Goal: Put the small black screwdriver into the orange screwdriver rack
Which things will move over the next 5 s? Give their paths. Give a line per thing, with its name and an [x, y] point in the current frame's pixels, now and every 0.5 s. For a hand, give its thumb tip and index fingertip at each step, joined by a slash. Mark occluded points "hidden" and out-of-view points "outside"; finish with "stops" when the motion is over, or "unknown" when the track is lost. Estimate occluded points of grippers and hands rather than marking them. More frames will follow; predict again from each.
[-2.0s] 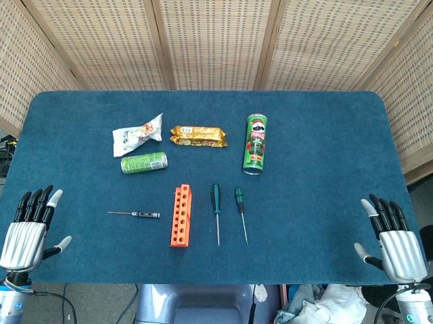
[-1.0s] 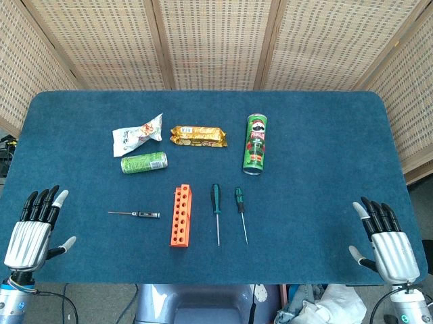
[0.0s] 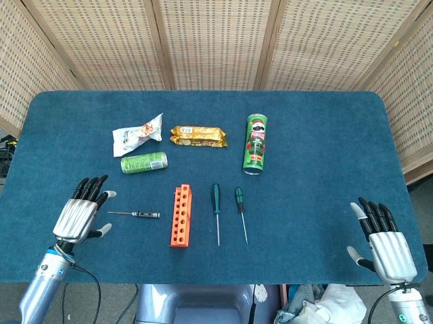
small black screwdriver: [135, 214] [135, 214] [135, 214] [135, 214] [135, 214] [135, 214] [136, 212] [141, 206] [148, 194] [164, 192] [182, 196]
left robot hand: [110, 225]/[115, 194] [129, 220]/[134, 198] [142, 221]/[147, 202] [146, 221]/[150, 206] [150, 220]/[154, 207] [155, 219]/[157, 208] [157, 217]/[157, 210] [156, 210]/[155, 203] [155, 197]/[153, 189] [166, 195]/[163, 186] [184, 199]/[181, 191]

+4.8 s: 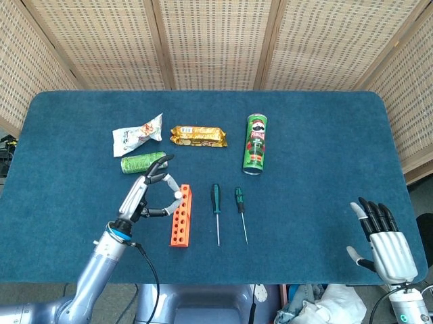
left robot hand: [181, 199]/[178, 191] [188, 199]/[185, 190] [189, 200]/[186, 192] [186, 201]/[183, 193] [185, 202]/[182, 195] [184, 202]/[181, 195] [185, 201]/[182, 193] [185, 200]/[182, 193] [185, 200]/[182, 193] [186, 201]/[182, 194] [186, 209]/[185, 182]

